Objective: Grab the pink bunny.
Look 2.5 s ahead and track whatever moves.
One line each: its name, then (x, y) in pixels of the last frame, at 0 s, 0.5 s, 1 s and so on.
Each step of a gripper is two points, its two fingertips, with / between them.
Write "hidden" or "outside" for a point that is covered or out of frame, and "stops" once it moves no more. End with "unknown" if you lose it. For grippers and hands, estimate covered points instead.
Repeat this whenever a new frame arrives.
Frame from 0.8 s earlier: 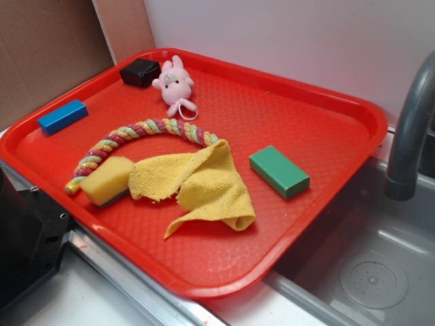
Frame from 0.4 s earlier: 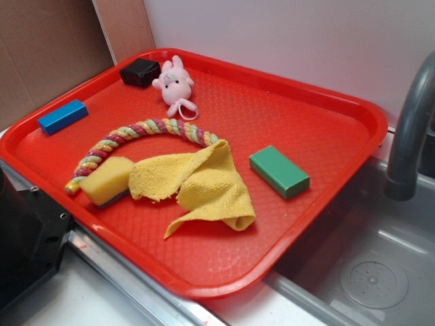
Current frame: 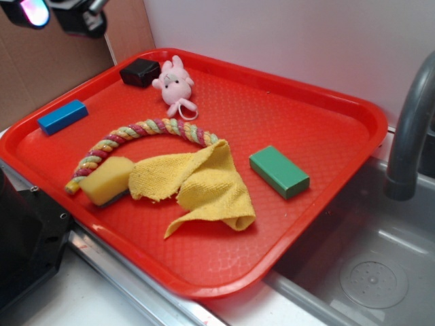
pink plush bunny: (175, 87) (175, 87) (175, 87) (169, 84) (141, 63) (84, 7)
robot's right gripper: (49, 27)/(95, 34) (103, 54)/(150, 49) (142, 74)/(187, 70) (153, 101)/(195, 101) (142, 79)/(170, 81) (91, 10)/(117, 14)

